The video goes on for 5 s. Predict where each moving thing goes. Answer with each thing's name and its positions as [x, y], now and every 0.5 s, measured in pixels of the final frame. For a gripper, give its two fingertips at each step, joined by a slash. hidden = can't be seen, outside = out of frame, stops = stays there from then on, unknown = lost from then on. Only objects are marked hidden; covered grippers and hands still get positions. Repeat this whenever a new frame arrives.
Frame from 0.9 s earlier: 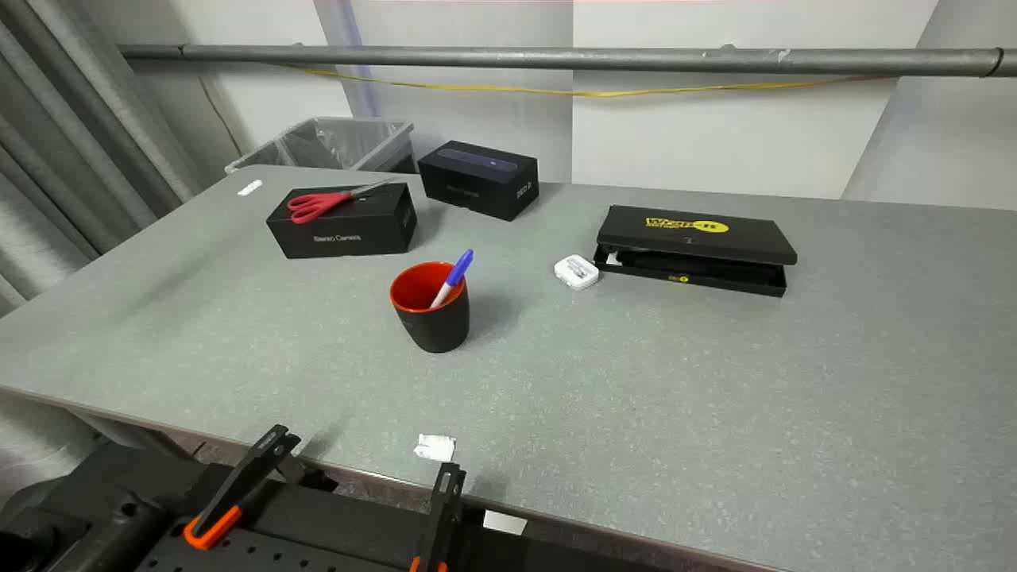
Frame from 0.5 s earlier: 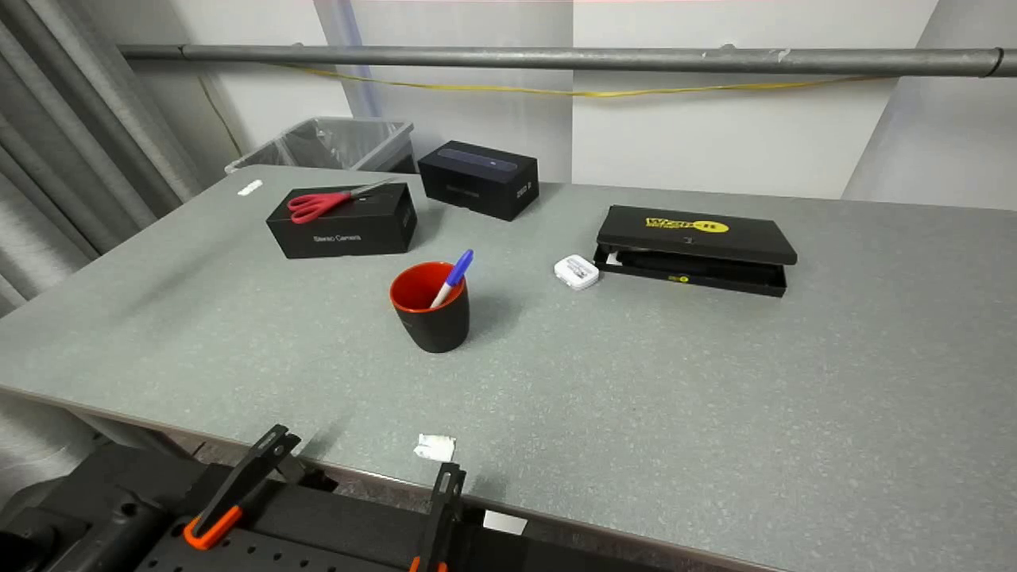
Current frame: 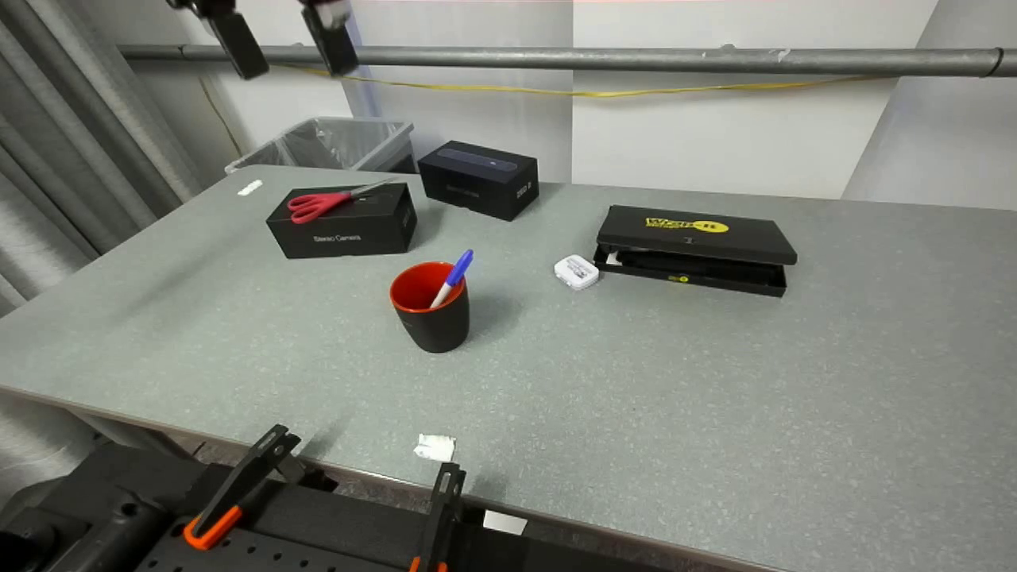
marker with blue cap: [443, 292] [443, 292] [443, 292] [443, 292] [443, 292] [443, 292] [442, 294] [445, 290] [477, 266] [511, 242] [532, 294]
black robot gripper: [259, 75]/[340, 73] [321, 183]/[380, 188] [341, 202]/[393, 211] [370, 217]/[415, 231] [423, 240]/[457, 258] [446, 256]/[473, 276] [461, 264]/[475, 275] [464, 253]/[478, 266] [501, 227]/[515, 240] [542, 199]/[555, 212] [559, 256]/[571, 269]

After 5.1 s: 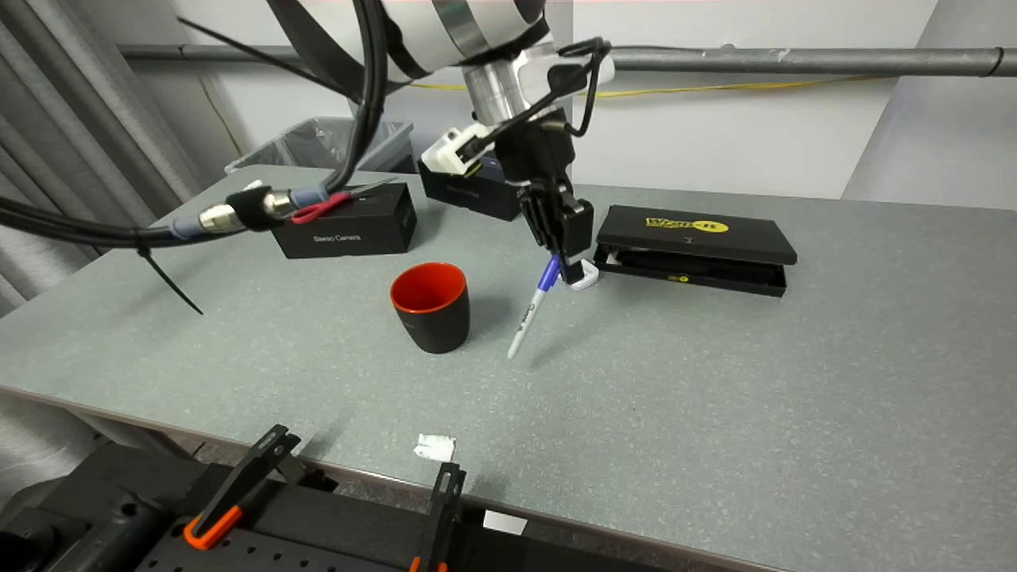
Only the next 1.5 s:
marker with blue cap: [534, 304] [543, 315] [568, 341] [594, 368]
black robot gripper: [561, 267]/[572, 280] [570, 288]/[581, 299] [579, 282]/[598, 293] [588, 273]/[616, 286]

